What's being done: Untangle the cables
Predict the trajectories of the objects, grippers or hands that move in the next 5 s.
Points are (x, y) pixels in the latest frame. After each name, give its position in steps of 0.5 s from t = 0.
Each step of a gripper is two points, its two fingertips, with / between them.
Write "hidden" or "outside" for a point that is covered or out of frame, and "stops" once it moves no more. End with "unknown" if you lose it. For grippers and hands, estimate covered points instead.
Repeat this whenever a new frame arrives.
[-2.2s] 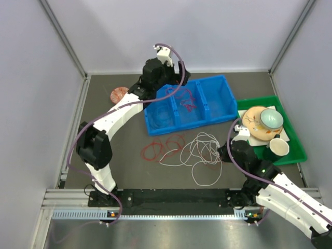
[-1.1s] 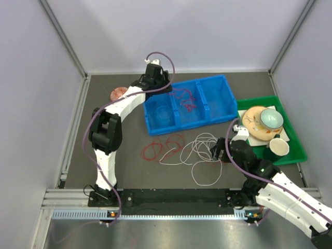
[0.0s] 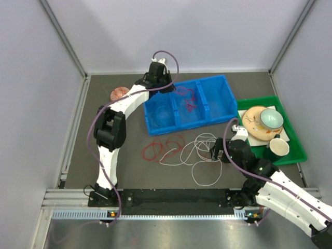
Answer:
red cable: (163, 148) (163, 148) (163, 148) (163, 148) (163, 148) (163, 148) (166, 138) (169, 119) (168, 112) (167, 101) (169, 91)
robot's left gripper: (175, 89)/(175, 89) (183, 94)/(191, 93) (174, 82)/(188, 84) (145, 132)/(159, 133) (150, 144)/(163, 144) (157, 148)/(163, 148) (162, 133)/(162, 133) (163, 101)/(163, 101) (160, 96)/(160, 96) (154, 79)/(154, 79) (162, 53)/(162, 53)
robot's right gripper: (211, 150)/(227, 151) (211, 148)/(228, 150) (211, 148)/(228, 149) (209, 148)/(227, 150) (207, 148)/(225, 149) (207, 148)/(224, 149) (206, 145)/(223, 145) (187, 138)/(203, 135) (182, 136)/(192, 134) (181, 146)/(191, 144) (190, 157)/(198, 156)

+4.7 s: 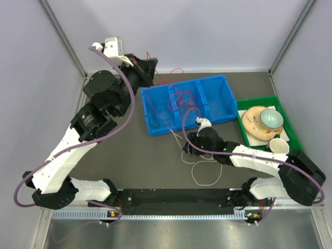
red cable: (166, 93) (171, 88) (177, 82) (184, 75) (193, 66) (195, 67) (196, 78) (200, 89) (193, 84) (188, 85) (188, 93)
thin red cable: (211, 155) (209, 153) (208, 152) (205, 150) (202, 149) stops
robot's left gripper: (156, 59)/(156, 59) (165, 50)/(165, 50) (165, 48)/(165, 48) (179, 27)/(179, 27) (187, 32)/(187, 32) (192, 38)/(192, 38) (194, 53)/(194, 53) (193, 63)/(193, 63) (188, 54)/(188, 54) (186, 53)/(186, 53) (186, 63)/(186, 63)
robot's right gripper: (184, 148)/(193, 147) (184, 147)/(198, 144) (179, 135)/(179, 135) (202, 148)/(202, 148) (209, 155)/(209, 155) stops

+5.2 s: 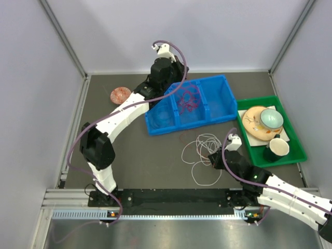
red cable: (189, 96) (189, 101) stops
thin red cable: (201, 148) (201, 148) (201, 148) (201, 148) (201, 148) (201, 148) (201, 148) (201, 148) (193, 131) (196, 116) (201, 116)
white cable: (204, 156) (204, 156) (204, 156) (204, 156) (205, 157) (205, 158) (205, 158) (205, 158) (200, 151) (194, 152) (193, 156)
robot's left gripper: (187, 68)/(187, 68) (184, 87)/(194, 86) (178, 74)/(194, 73) (149, 105)/(167, 105) (140, 109)/(159, 108) (139, 111)/(157, 109) (139, 111)/(157, 109) (138, 113)/(156, 111) (132, 116)/(151, 114) (150, 124)/(166, 126) (173, 140)/(183, 147)
robot's right gripper: (209, 156)/(209, 156) (209, 156)/(209, 156) (206, 157)/(212, 157) (195, 145)/(212, 145) (194, 136)/(202, 136) (189, 134)/(197, 133) (191, 131)/(199, 130) (195, 133)/(195, 133) (194, 107)/(194, 107) (205, 88)/(205, 88) (206, 108)/(206, 108)

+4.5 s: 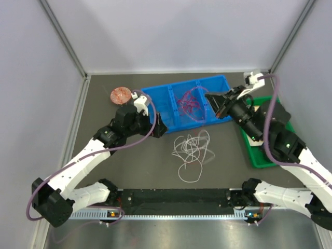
thin red cable: (196, 115) (201, 116) (207, 115) (224, 101) (249, 79) (223, 94) (203, 84) (188, 87) (190, 88) (184, 85) (186, 82)
white cable: (193, 153) (193, 156) (193, 157) (191, 156) (180, 156) (175, 154) stops
robot's left gripper: (153, 125)/(168, 129) (175, 142)/(185, 149) (186, 145)/(196, 151) (190, 151)/(190, 151) (171, 151)/(171, 151) (163, 148)/(163, 148) stops
robot's right gripper: (204, 93)/(204, 93) (208, 105)/(208, 105) (220, 98)/(220, 98) (252, 78)/(252, 78) (266, 59)/(267, 59) (230, 55)/(231, 55) (204, 52)/(204, 52) (201, 48)/(201, 48) (189, 52)/(189, 52) (182, 52)/(182, 52) (187, 46)/(187, 46)

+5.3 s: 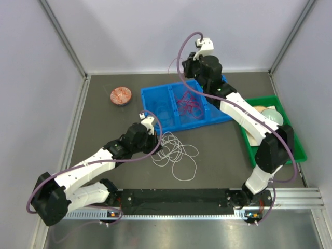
thin red cable: (186, 93) (189, 104) (190, 107) (190, 109) stops
white cable: (174, 153) (174, 153) (174, 154) (174, 154) (173, 154) (171, 157) (170, 158) (177, 156) (201, 121) (215, 99) (221, 88)
robot's left gripper: (162, 148)/(162, 148) (162, 148)/(162, 148) (163, 150)/(163, 150) (155, 143)/(170, 147) (128, 127)/(145, 123) (123, 132)/(141, 126) stops
robot's right gripper: (183, 62)/(183, 62) (187, 86)/(187, 86) (183, 97)/(194, 98) (188, 83)/(205, 84) (173, 140)/(189, 138) (160, 148)/(176, 145) (161, 151)/(170, 148) (180, 149)/(180, 149) (207, 107)/(207, 107) (231, 74)/(231, 74) (232, 67)/(233, 67)

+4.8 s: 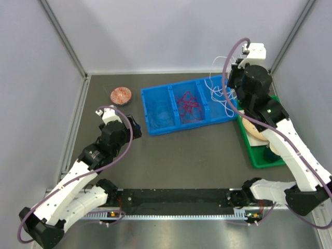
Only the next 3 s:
white cable: (222, 90) (218, 93) (216, 102) stops
robot's right gripper: (233, 68)/(233, 68) (226, 71)/(226, 71) (218, 96)/(219, 96) (214, 90)/(222, 91) (219, 82)/(238, 84) (232, 113)/(252, 117) (239, 129)/(259, 134)

